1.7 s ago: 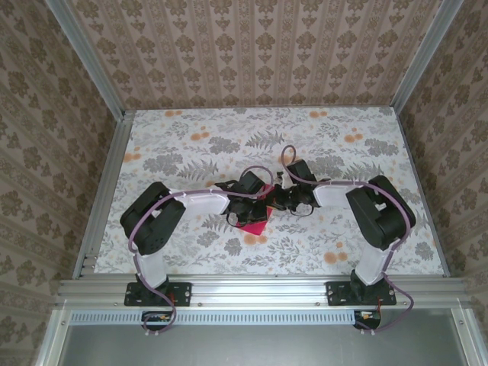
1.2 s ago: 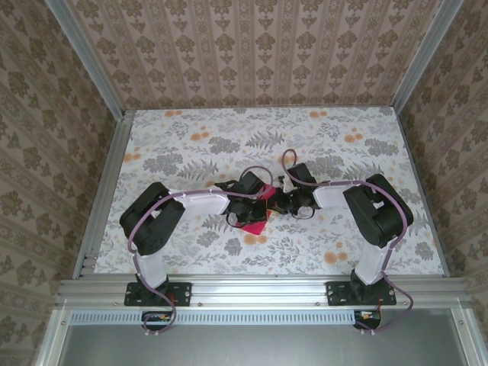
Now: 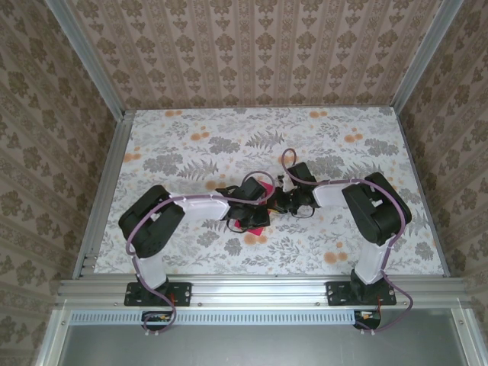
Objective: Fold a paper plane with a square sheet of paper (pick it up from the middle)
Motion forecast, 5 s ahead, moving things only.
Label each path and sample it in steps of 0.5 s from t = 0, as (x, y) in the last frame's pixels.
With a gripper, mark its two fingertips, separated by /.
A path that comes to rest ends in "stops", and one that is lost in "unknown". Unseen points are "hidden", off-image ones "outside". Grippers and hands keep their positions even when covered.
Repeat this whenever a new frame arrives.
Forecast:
robot's left gripper: (265, 225)/(266, 225) (263, 230)/(265, 230) (260, 237)/(262, 237) (261, 218)/(262, 218) (262, 226)/(264, 226) (260, 235)/(261, 234) (264, 218)/(265, 217) (259, 227)/(259, 226) stops
robot's right gripper: (266, 208)/(266, 208) (266, 208)/(267, 208) (266, 208)/(267, 208) (266, 207)/(266, 208) (266, 207)/(266, 207) (266, 207)/(266, 207) (266, 207)/(266, 207) (266, 206)/(267, 207) (265, 215)/(266, 215) (267, 208)/(267, 208) (271, 190)/(271, 191)

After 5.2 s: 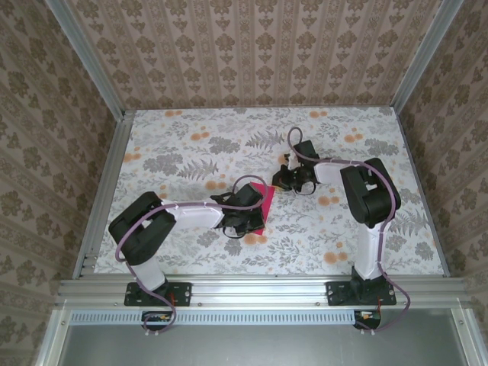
robot's left gripper: (260, 227)/(260, 227) (257, 217)/(264, 215) (222, 227)/(237, 220) (227, 229)/(242, 222) (236, 226)/(249, 219) (239, 225)/(249, 218) (233, 226)/(245, 219) (233, 228)/(246, 220) (233, 229)/(247, 221) (238, 226)/(249, 220) (241, 221)/(250, 216)
robot's right gripper: (272, 184)/(273, 185) (278, 184)/(280, 185) (264, 205)/(270, 206) (256, 194)/(261, 194) (257, 194)/(262, 195) (258, 219)/(263, 219) (254, 209)/(259, 210) (251, 201)/(258, 202) stops

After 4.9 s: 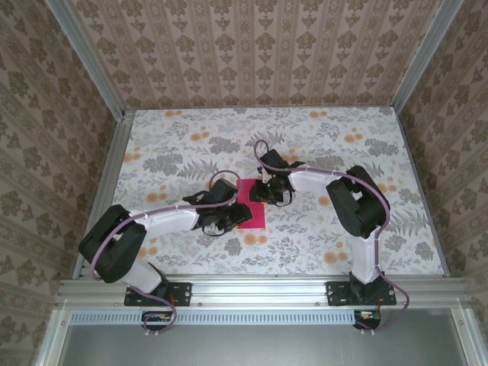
robot's left gripper: (239, 223)/(249, 218) (246, 214)/(256, 209) (248, 211)/(256, 207) (250, 210)/(252, 209) (250, 210)/(252, 209) (252, 210)/(255, 209) (254, 211)/(257, 209) (255, 210)/(258, 209) (256, 210)/(259, 208) (256, 210)/(259, 209) (255, 213)/(257, 212)
robot's right gripper: (252, 201)/(259, 202) (251, 200)/(258, 202) (254, 201)/(259, 203) (255, 201)/(261, 203) (256, 203)/(258, 204) (260, 204)/(261, 204) stops

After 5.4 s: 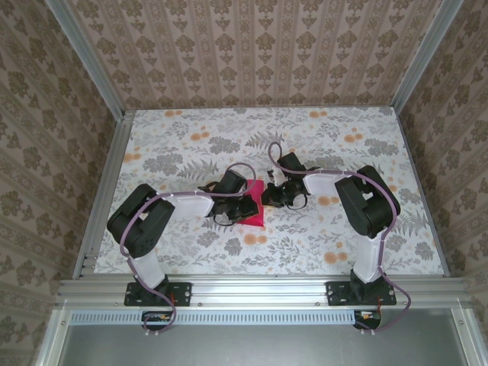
robot's right gripper: (261, 204)/(262, 205) (263, 198)/(266, 198) (265, 218)/(268, 219) (260, 220)/(262, 220) (260, 225)/(262, 225) (261, 226)/(263, 226) (261, 223)/(262, 223) (262, 226)/(263, 227) (264, 226)/(266, 226) (265, 225)/(267, 225) (259, 205)/(261, 206)

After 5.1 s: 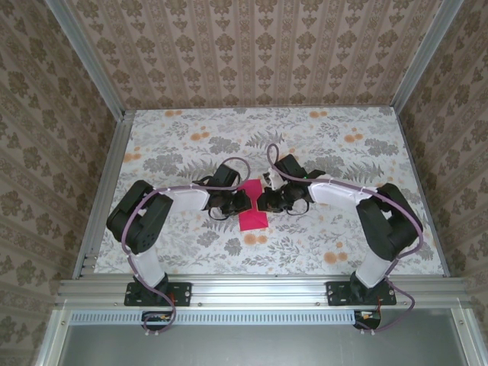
robot's left gripper: (247, 209)/(249, 208) (247, 209)/(249, 208) (239, 205)/(242, 203) (238, 195)/(240, 194) (247, 211)/(249, 210) (246, 211)/(248, 210) (246, 211)/(248, 210) (246, 211)/(248, 210) (246, 211)/(248, 210) (243, 206)/(250, 203) (239, 211)/(248, 205)
robot's right gripper: (257, 209)/(259, 210) (260, 221)/(262, 221) (261, 221)/(263, 222) (261, 221)/(263, 222) (261, 221)/(262, 221) (256, 218)/(257, 219) (256, 221)/(258, 221) (265, 224)/(267, 225) (270, 225)/(272, 226) (258, 205)/(262, 206) (259, 201)/(265, 202)

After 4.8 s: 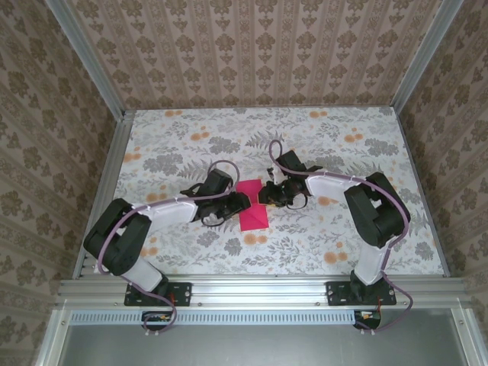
pink paper sheet: (252, 204) (252, 204) (252, 204) (252, 203) (253, 202) (248, 199) (226, 182) (219, 176) (222, 183) (232, 184) (237, 188)
robot's left gripper: (239, 210)/(248, 205) (242, 211)/(250, 206) (243, 210)/(252, 205) (247, 211)/(253, 206) (251, 207)/(254, 205) (249, 205)/(250, 205) (230, 182)/(232, 182) (220, 178)/(222, 179) (228, 187)/(229, 189) (237, 197)/(242, 201) (249, 193)/(265, 199)
robot's right gripper: (259, 202)/(263, 203) (260, 201)/(266, 203) (264, 202)/(265, 202) (266, 201)/(267, 202) (266, 202)/(268, 203) (269, 185)/(278, 189) (280, 181)/(293, 186) (292, 181)/(313, 185) (322, 184)/(346, 196) (329, 187)/(353, 201) (319, 184)/(342, 196)

